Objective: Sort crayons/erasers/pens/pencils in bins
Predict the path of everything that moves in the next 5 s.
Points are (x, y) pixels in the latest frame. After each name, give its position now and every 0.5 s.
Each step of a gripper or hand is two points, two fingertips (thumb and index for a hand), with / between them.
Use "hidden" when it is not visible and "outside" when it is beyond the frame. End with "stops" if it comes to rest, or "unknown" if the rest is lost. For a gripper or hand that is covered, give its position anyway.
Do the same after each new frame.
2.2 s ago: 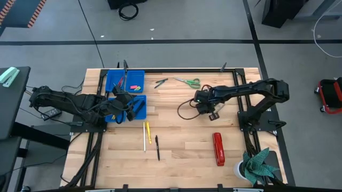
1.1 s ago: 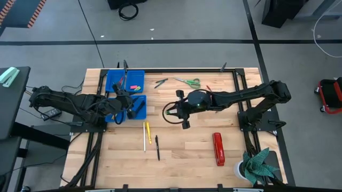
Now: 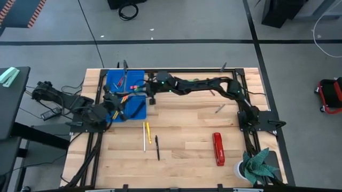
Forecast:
green eraser: (136, 87) (135, 83) (136, 81) (137, 78) (138, 79) (136, 84) (134, 87) stops
robot's left gripper: (131, 93)/(133, 96) (131, 94)/(132, 97) (131, 94)/(132, 97) (131, 94)/(132, 97) (131, 94)/(132, 97) (131, 95)/(132, 97) (131, 95)/(132, 97) (133, 97)/(135, 100) (134, 96)/(137, 100) (136, 92)/(139, 96) (138, 92)/(141, 97)
robot's right gripper: (138, 91)/(138, 88) (136, 84)/(136, 81) (136, 79)/(137, 77) (137, 77)/(138, 76) (137, 79)/(139, 76) (138, 85)/(139, 82) (152, 89)/(153, 86) (178, 118)/(177, 114) (201, 123)/(201, 119) (207, 129)/(208, 124) (212, 119)/(213, 115)

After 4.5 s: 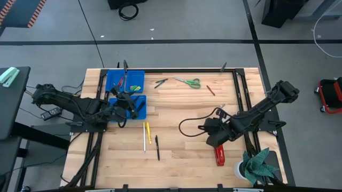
light gray crayon: (220, 108) hidden hidden hidden hidden hidden hidden hidden (184, 111) (174, 113) (172, 112)
robot's left gripper: (136, 92)/(139, 96) (138, 92)/(141, 97) (139, 95)/(142, 100) (139, 95)/(142, 100) (139, 95)/(142, 100) (139, 95)/(142, 100) (139, 95)/(142, 100) (139, 95)/(142, 100) (143, 96)/(145, 101) (152, 108)/(153, 114) (162, 106)/(163, 111)
robot's right gripper: (207, 129)/(208, 124) (212, 119)/(213, 115) (218, 113)/(216, 110) (219, 109)/(218, 106) (225, 110)/(223, 107) (222, 111)/(221, 110) (212, 117)/(212, 115) (201, 118)/(201, 118) (183, 110)/(183, 109) (170, 116)/(170, 115) (170, 113)/(170, 112)

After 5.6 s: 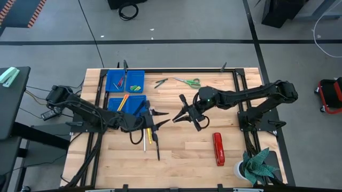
light gray crayon: (175, 120) (175, 117) (175, 119) (175, 119) (173, 112) (172, 104) (173, 100) (175, 99) stops
robot's left gripper: (169, 114)/(170, 119) (169, 114)/(170, 120) (171, 116)/(173, 122) (171, 116)/(173, 123) (172, 111)/(174, 118) (172, 104)/(174, 110) (173, 97)/(175, 102) (174, 98)/(175, 102) (174, 99)/(175, 103) stops
robot's right gripper: (173, 122)/(173, 121) (173, 119)/(173, 118) (174, 120)/(173, 119) (173, 120)/(173, 119) (172, 113)/(171, 112) (170, 104)/(170, 103) (170, 101)/(170, 100) stops

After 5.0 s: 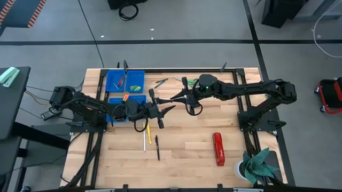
light gray crayon: (177, 98) (177, 100) (177, 100) (176, 100) (168, 101) (162, 98) hidden hidden hidden hidden hidden
robot's left gripper: (174, 100)/(176, 105) (174, 99)/(176, 106) (174, 99)/(175, 103) (175, 101)/(175, 103) (172, 99)/(173, 100) (157, 92)/(158, 93) (138, 83)/(138, 84) (130, 78)/(131, 78) (136, 86)/(137, 87) (129, 77)/(130, 78) (125, 76)/(126, 77)

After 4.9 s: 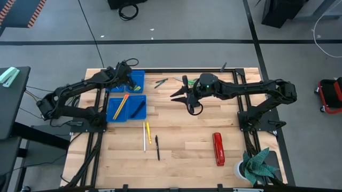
robot's left gripper: (125, 76)/(126, 77) (120, 76)/(122, 76) (117, 78)/(119, 79) (117, 78)/(121, 80) (122, 75)/(127, 78) (138, 87)/(141, 91) (145, 96)/(147, 100) (147, 97)/(149, 101) stops
robot's right gripper: (171, 100)/(170, 97) (172, 93)/(171, 89) (173, 93)/(172, 89) (173, 94)/(172, 91) (173, 98)/(172, 94) (172, 105)/(171, 101) (172, 105)/(171, 102) (173, 94)/(173, 90) (161, 85)/(161, 82) (162, 84)/(161, 81) (162, 78)/(161, 76)

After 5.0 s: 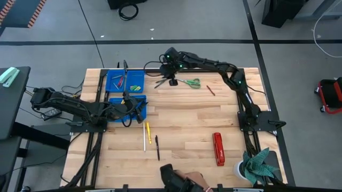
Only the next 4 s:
human hand: (177, 180)/(175, 171) (178, 174)/(177, 165) (184, 173)/(183, 163) (183, 174)/(183, 165) (185, 176)/(185, 168) outside outside outside outside
robot's left gripper: (147, 99)/(149, 102) (147, 99)/(149, 102) (147, 99)/(149, 102) (147, 99)/(149, 102) (147, 99)/(149, 102) (144, 91)/(147, 94) (153, 87)/(155, 90) (157, 86)/(158, 88) (159, 83)/(160, 85)
robot's right gripper: (162, 78)/(161, 76) (163, 75)/(162, 73) (168, 78)/(168, 76) (166, 79)/(165, 76) (165, 79)/(164, 77) (170, 81)/(170, 79) (177, 83)/(177, 80) (187, 85)/(187, 82) (187, 90)/(186, 88)

